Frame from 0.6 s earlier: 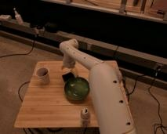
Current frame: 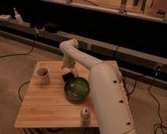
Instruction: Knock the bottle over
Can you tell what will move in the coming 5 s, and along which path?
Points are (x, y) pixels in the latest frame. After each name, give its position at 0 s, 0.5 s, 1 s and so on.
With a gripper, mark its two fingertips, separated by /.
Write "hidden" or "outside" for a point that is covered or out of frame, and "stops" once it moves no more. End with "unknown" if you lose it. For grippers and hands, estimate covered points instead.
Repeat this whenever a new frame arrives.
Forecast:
robot's right gripper: (76, 78)/(64, 71) (76, 78)/(64, 71) (76, 78)/(64, 71) (76, 78)/(64, 71) (77, 77)/(64, 70) (88, 83)/(77, 75) (94, 89)/(83, 80) (95, 91)/(84, 82) (107, 105)/(93, 93) (112, 110)/(97, 97) (112, 112)/(97, 99)

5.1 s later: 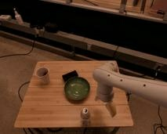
clear plastic bottle: (85, 117) (85, 117) (85, 117) (85, 117) (83, 116) (80, 115) (79, 115) (78, 115) (74, 118) (65, 123) (49, 132)
robot's right gripper: (113, 115)/(98, 101) (118, 125)/(104, 111) (112, 128)/(108, 124) (104, 132)/(103, 132) (97, 130)/(96, 129) (88, 116)/(87, 115) (86, 96)/(86, 94) (91, 106)/(90, 105) (88, 116)/(87, 115) (76, 123)/(75, 122) (74, 107)/(73, 106)

